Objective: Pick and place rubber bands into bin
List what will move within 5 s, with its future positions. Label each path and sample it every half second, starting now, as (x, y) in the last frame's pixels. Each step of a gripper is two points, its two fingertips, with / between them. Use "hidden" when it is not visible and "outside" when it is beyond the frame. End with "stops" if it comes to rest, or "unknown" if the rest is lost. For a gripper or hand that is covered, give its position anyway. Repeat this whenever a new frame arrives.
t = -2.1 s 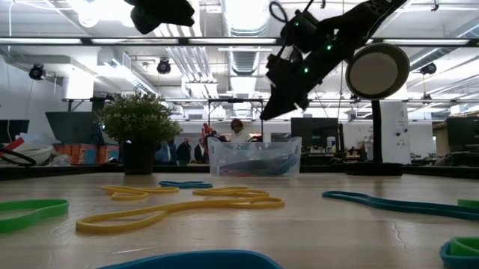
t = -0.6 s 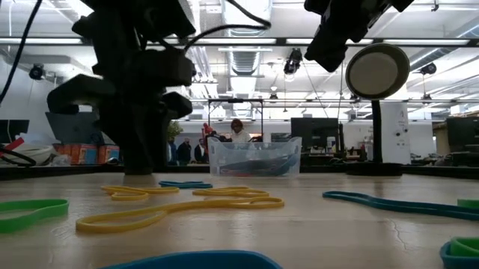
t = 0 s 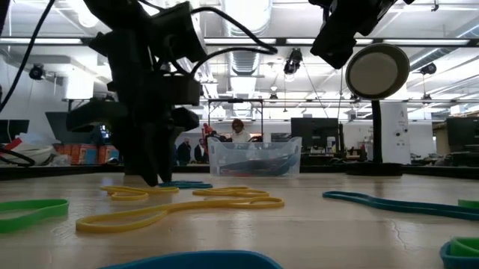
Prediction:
blue rubber band: (186, 185) (189, 184) (195, 173) (209, 134) (220, 114) (226, 123) (232, 133) (235, 144) (236, 157) stops
robot's left gripper: (165, 181)/(155, 183) (167, 185)/(158, 188) (168, 184)/(168, 184) (193, 135)/(193, 135) (221, 86)/(221, 86) (233, 99)/(233, 99) (232, 122)/(232, 122) (232, 121)/(232, 121) (231, 121)/(232, 122) (232, 113)/(233, 114) (228, 43)/(229, 42)
robot's right gripper: (315, 48)/(313, 53) (316, 50)/(313, 55) (315, 53)/(313, 58) (316, 56)/(314, 60) (314, 59)/(313, 63) (312, 61)/(310, 65) (313, 64)/(312, 68) (318, 74)/(317, 78) (323, 77)/(321, 81) (339, 81)/(336, 85) (345, 70)/(340, 74)

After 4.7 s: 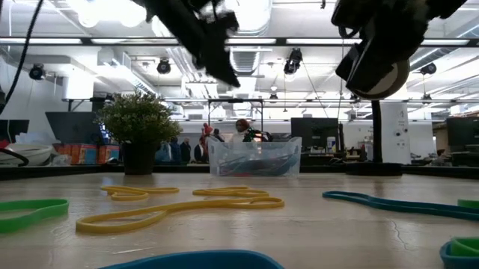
blue rubber band: (404, 205) (404, 205) (404, 205) (404, 205) (404, 205) (403, 203) (398, 198) (345, 161) (286, 104) (270, 69) (278, 60)
robot's left gripper: (236, 87)/(237, 87) (221, 28)/(221, 25) (174, 35)/(172, 31) (159, 40)/(157, 36) (155, 37)/(153, 31) (157, 37)/(154, 32) (158, 38)/(155, 34) (158, 38)/(156, 33) (160, 38)/(157, 33) (166, 34)/(164, 29) (167, 33)/(165, 28)
robot's right gripper: (353, 84)/(349, 88) (343, 73)/(338, 77) (341, 142)/(335, 145) (332, 170)/(326, 171) (338, 197)/(333, 197) (342, 211)/(337, 211) (336, 200)/(336, 200) (299, 112)/(299, 112) (291, 56)/(291, 56) (274, 27)/(274, 27) (270, 28)/(270, 28)

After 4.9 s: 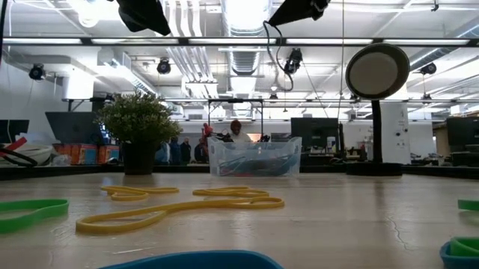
blue rubber band: (278, 57) (274, 74) (268, 94) (259, 123) (260, 147) (259, 161) stops
robot's left gripper: (167, 33)/(165, 28) (168, 35)/(166, 30) (177, 43)/(175, 39) (177, 46)/(176, 42) (176, 50)/(174, 46) (175, 50)/(174, 46) (107, 82)/(103, 77) (92, 71)/(83, 61) (58, 154)/(43, 148) (62, 190)/(47, 188) (52, 212)/(41, 212)
robot's right gripper: (270, 25)/(270, 25) (275, 48)/(275, 48) (272, 59)/(272, 59) (260, 98)/(260, 98) (257, 125)/(257, 125) (254, 122)/(257, 123) (248, 69)/(248, 74) (277, 58)/(275, 62) (307, 53)/(302, 59) stops

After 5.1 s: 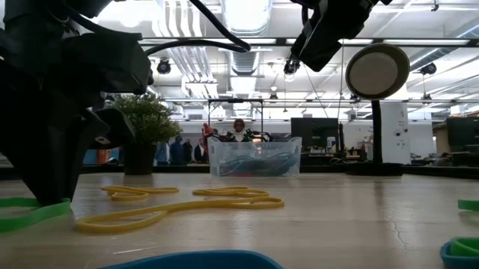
green rubber band: (32, 213) (36, 199) (97, 159) (158, 119) (219, 79) (233, 122) (244, 134) (246, 158) stops
robot's left gripper: (50, 213)/(47, 213) (66, 181)/(66, 181) (150, 74)/(150, 74) (195, 41)/(195, 41) (218, 62)/(218, 62) (235, 106)/(235, 106) (243, 113)/(244, 113) (242, 109)/(247, 109) (245, 54)/(247, 50) (234, 11)/(235, 4) (229, 14)/(229, 7)
robot's right gripper: (307, 52)/(303, 58) (319, 55)/(314, 61) (340, 64)/(335, 69) (335, 51)/(331, 56) (325, 37)/(322, 41) (318, 34)/(315, 39) (316, 32)/(313, 37) (317, 30)/(315, 35) (452, 84)/(441, 90) (471, 136)/(458, 139) outside

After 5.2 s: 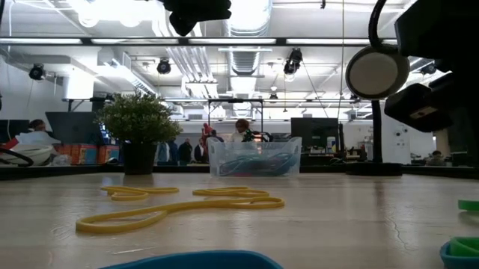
green rubber band: (469, 204) (469, 204) (469, 204) (427, 173) (349, 121) (283, 89) (264, 100) (258, 121) (251, 142) (251, 157) (251, 157)
robot's left gripper: (229, 15)/(229, 8) (228, 17)/(228, 10) (227, 19)/(227, 11) (223, 24)/(223, 17) (196, 23)/(194, 16) (172, 22)/(169, 14) (174, 38)/(172, 30) (181, 34)/(180, 27) (182, 36)/(180, 29) (182, 37)/(181, 29) (172, 46)/(170, 39)
robot's right gripper: outside outside outside (427, 165)/(427, 165) (352, 114)/(352, 114) (283, 86)/(283, 86) (269, 92)/(269, 92) (255, 116)/(255, 116) (256, 135)/(256, 135) (254, 137)/(257, 135) (251, 105)/(255, 104)

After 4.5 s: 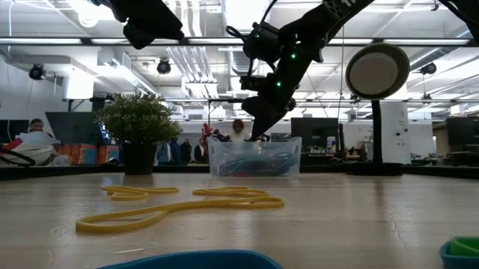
robot's left gripper: (182, 37)/(181, 29) (172, 46)/(170, 39) (87, 79)/(79, 70) (46, 116)/(30, 111) (2, 154)/outside outside outside outside outside outside (60, 153)/(60, 153)
robot's right gripper: (254, 137)/(257, 135) (251, 105)/(255, 104) (266, 66)/(264, 69) (310, 38)/(304, 43) (338, 51)/(332, 56) (339, 38)/(335, 44) (342, 37)/(337, 42) (339, 39)/(335, 44) (338, 39)/(334, 44) (335, 40)/(331, 45) (330, 35)/(326, 40)

